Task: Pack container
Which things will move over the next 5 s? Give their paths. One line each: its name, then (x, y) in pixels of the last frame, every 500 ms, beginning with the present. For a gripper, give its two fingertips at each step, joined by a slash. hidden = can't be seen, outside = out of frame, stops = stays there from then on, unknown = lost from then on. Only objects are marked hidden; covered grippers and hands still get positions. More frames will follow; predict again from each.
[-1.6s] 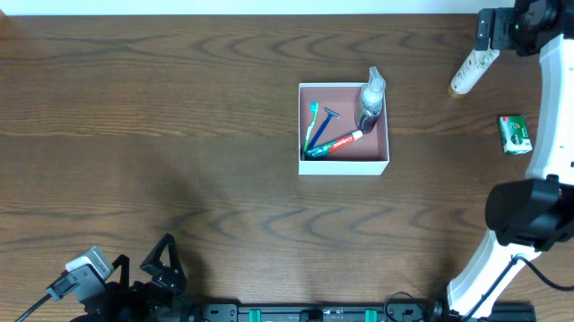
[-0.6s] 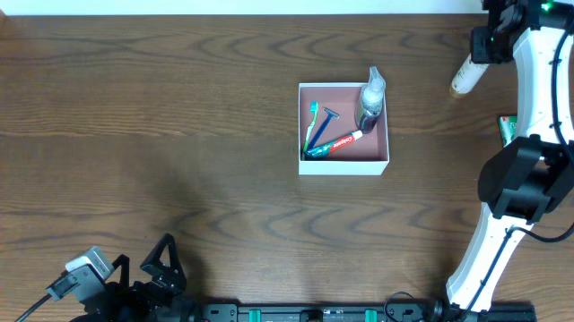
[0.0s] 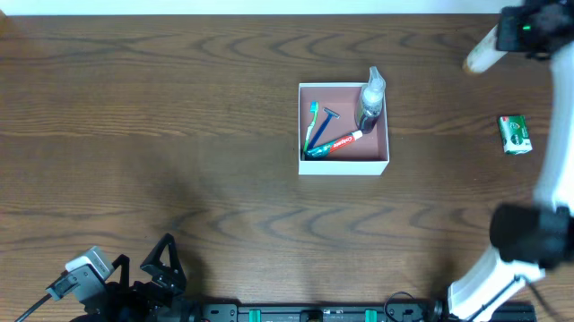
white lotion tube with gold cap: (495, 41) (499, 64) (493, 76) (476, 75) (469, 77) stops
robot's right gripper: (513, 29)/(513, 29) (541, 47)/(541, 47) (510, 67)/(510, 67) (484, 62)/(484, 62) (488, 60)/(488, 60) (484, 64)/(484, 64) (481, 66)/(481, 66) (483, 58)/(483, 58) (474, 64)/(488, 65) (461, 64)/(506, 67) (520, 74)/outside

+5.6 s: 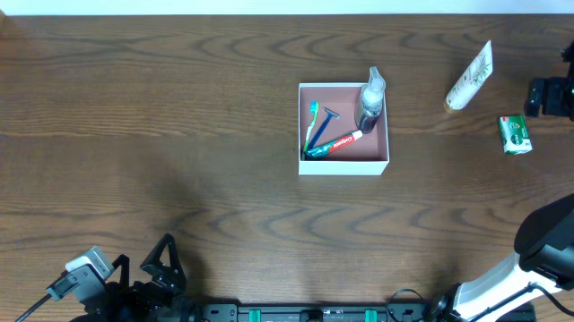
green and white soap bar: (515, 134) (515, 134) (515, 134) (515, 134) (515, 134) (514, 134) (514, 132) (516, 119) (511, 98) (491, 84) (418, 94)
robot's right gripper: (528, 107)/outside (511, 124)/(557, 122) (507, 120)/(552, 115) (495, 129)/(536, 126) (493, 138)/(531, 137) (497, 138)/(527, 137) (503, 137)/(521, 137) (518, 111)/(536, 113) (553, 59)/outside (473, 89)/(497, 88) (402, 100)/(424, 97)

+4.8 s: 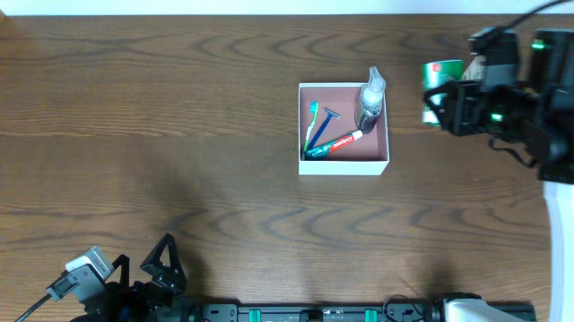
green and white soap bar: (442, 92) (384, 100) (350, 112) (345, 118) (345, 119) (342, 119) (340, 121) stops
robot's right gripper: (427, 96)/(449, 94) (371, 95)/(392, 95) (338, 116)/(358, 115) (334, 119)/(352, 119) (336, 122)/(354, 122) (333, 121)/(351, 121) (332, 126)/(349, 125) (331, 127)/(348, 126) (330, 126)/(349, 125) (330, 126)/(352, 124) (319, 106)/(344, 103)

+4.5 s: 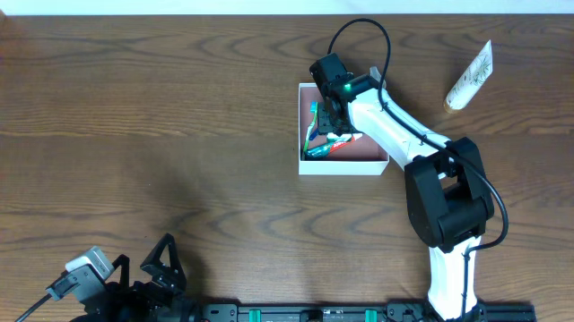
white lotion tube with gold cap: (470, 79) hidden hidden hidden (470, 79) (472, 80) (485, 92) (460, 113) (395, 120) (375, 131) (376, 135)
robot's right gripper: (330, 126)/(352, 124) (319, 106)/(344, 103) (379, 48)/(419, 43) (477, 44)/(511, 49) (477, 59)/(505, 65) (482, 68)/(482, 68) (515, 75)/(515, 75) (472, 106)/(472, 106) (406, 111)/(406, 111) (387, 123)/(387, 123) (384, 126)/(384, 126)

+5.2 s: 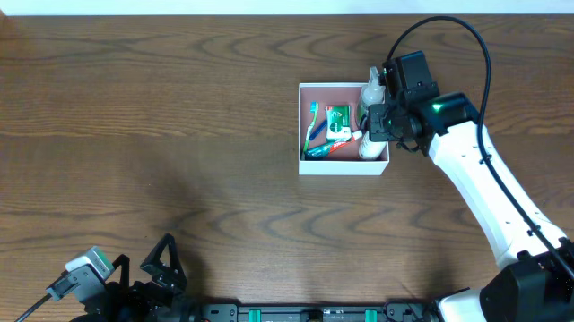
robot's right gripper: (383, 124)/(384, 124) (377, 123)/(394, 123) (374, 103)/(403, 102) (407, 74)/(466, 74) (504, 125)/(572, 149) (495, 168)/(550, 198) (483, 176)/(537, 204) (482, 183)/(536, 210) (485, 184)/(533, 212) (450, 179)/(495, 193) (447, 175)/(495, 183)

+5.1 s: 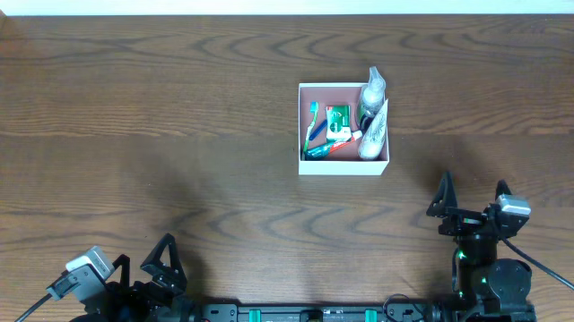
robot's left gripper: (127, 254)/(169, 237) (127, 254)/(169, 237) (127, 254)/(169, 237) (127, 254)/(169, 237) (127, 254)/(169, 237) (127, 254)/(169, 237) (127, 254)/(169, 237) (127, 254)/(169, 237) (144, 205)/(195, 204) (163, 190)/(210, 193) (160, 184)/(206, 185)
robot's right gripper: (447, 174)/(497, 181) (440, 173)/(489, 178) (433, 173)/(482, 176) (427, 178)/(476, 180) stops

